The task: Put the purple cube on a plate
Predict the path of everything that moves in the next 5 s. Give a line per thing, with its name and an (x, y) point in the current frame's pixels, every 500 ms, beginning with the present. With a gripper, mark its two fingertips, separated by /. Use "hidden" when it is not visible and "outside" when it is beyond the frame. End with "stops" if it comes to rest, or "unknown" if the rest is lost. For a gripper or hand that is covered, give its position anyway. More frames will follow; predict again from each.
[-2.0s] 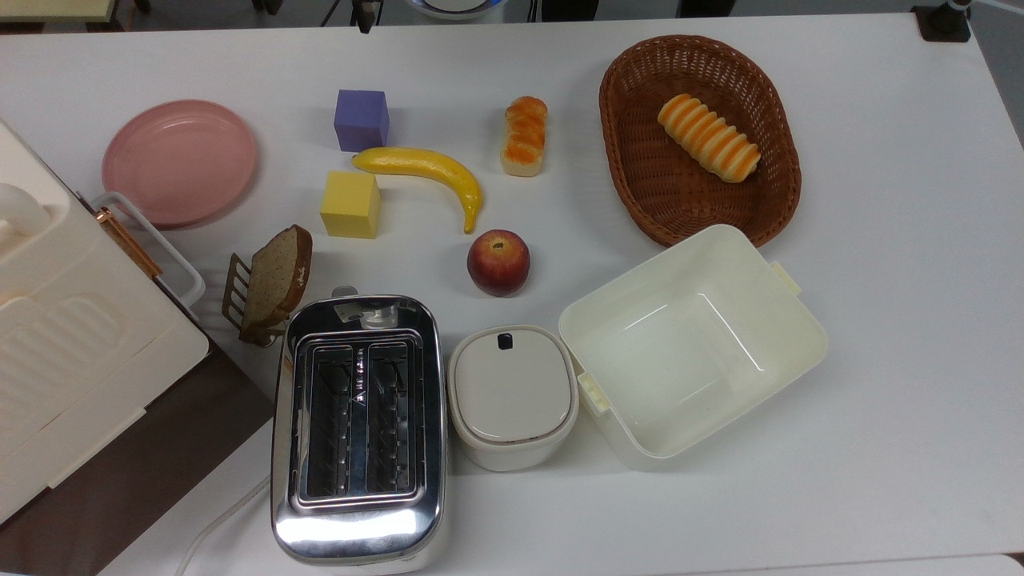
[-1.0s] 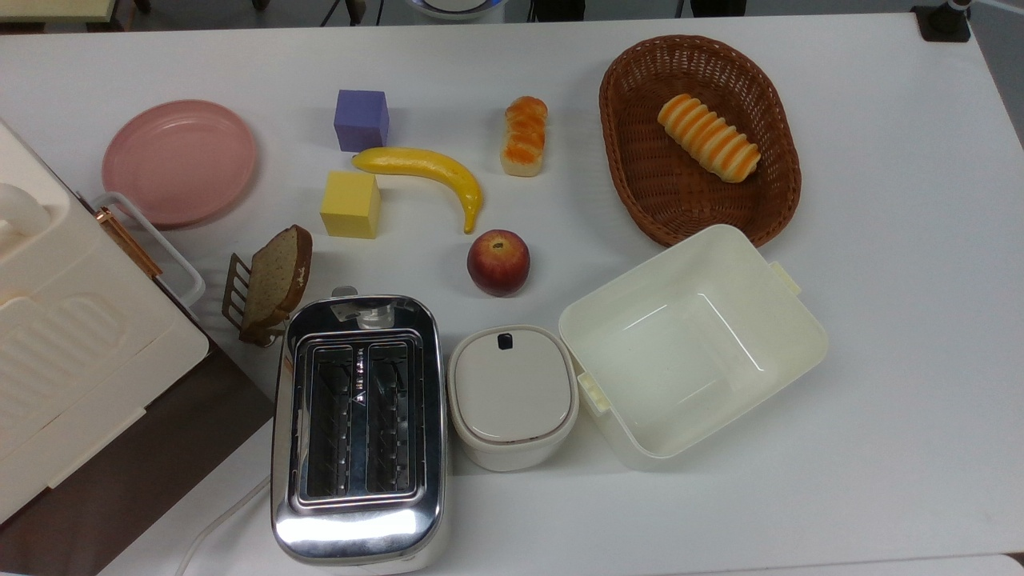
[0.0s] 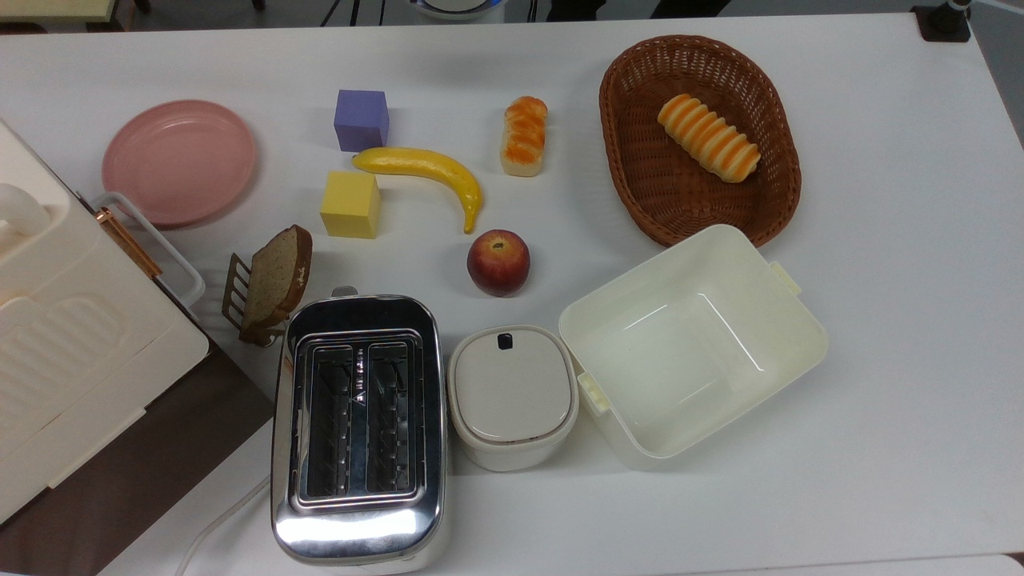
gripper: outside (301, 18)/(370, 26) (310, 60)/(377, 67) (318, 76)/(383, 82) (319, 89)/(385, 95) (315, 95)/(382, 101) (344, 105)/(409, 113) (328, 110)/(392, 123) stops

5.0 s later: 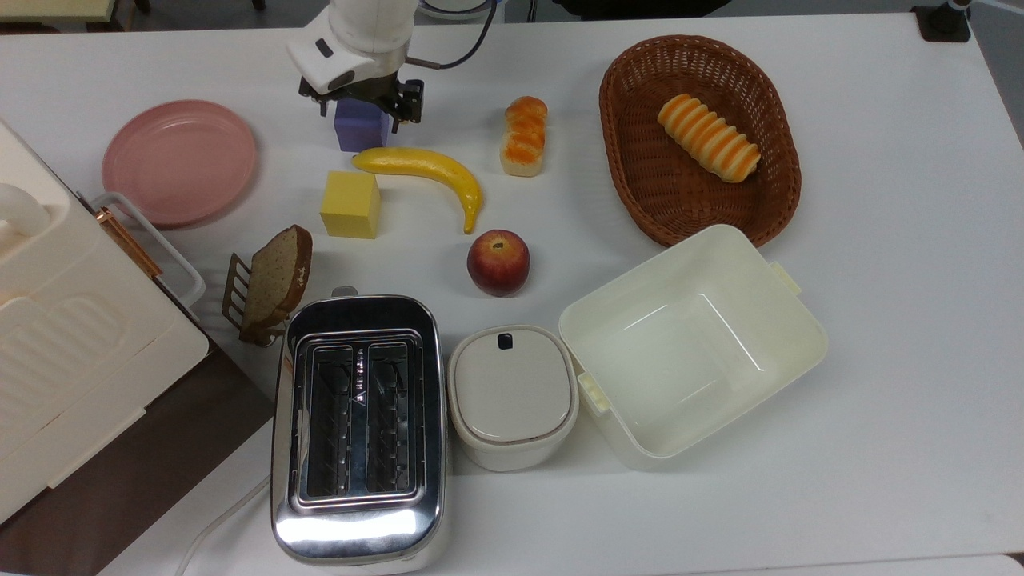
purple cube: (362, 120) (362, 120) (362, 120) (356, 120) (329, 125) (289, 114) (230, 106) (190, 130) (182, 144) (187, 179) (187, 179)
gripper: (328, 111)/(392, 126) (335, 116)/(398, 130) (334, 117)/(390, 130) (337, 120)/(377, 130) (308, 119)/(346, 131) (262, 106)/(300, 121) (197, 89)/(230, 107) (159, 121)/(190, 142) (153, 127)/(183, 148) (141, 115)/(192, 150) (156, 119)/(210, 153)

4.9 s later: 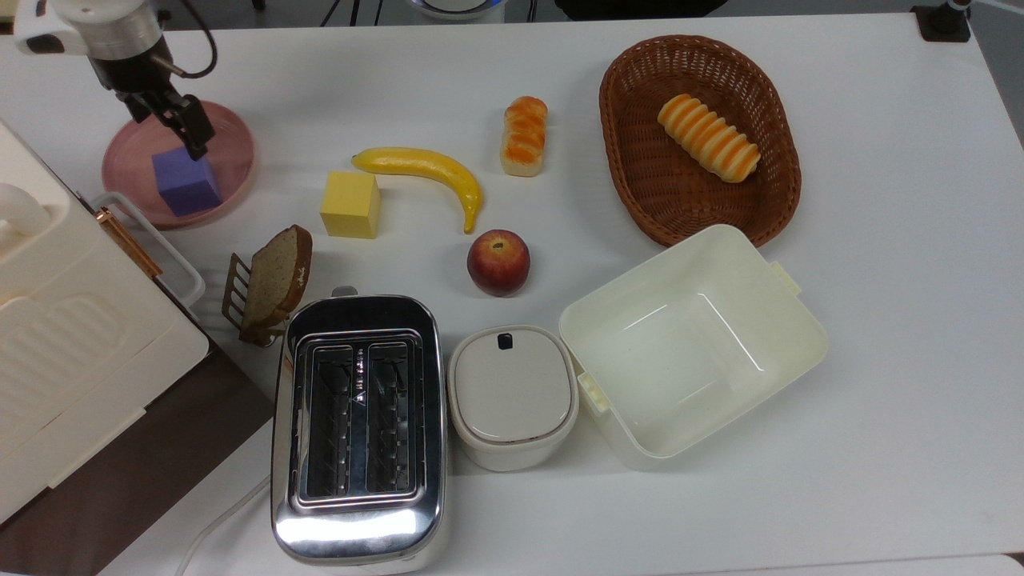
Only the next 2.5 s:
gripper: (145, 120)/(198, 154) (246, 70)/(320, 96) (414, 58)/(500, 70) (320, 30)/(408, 44) stops

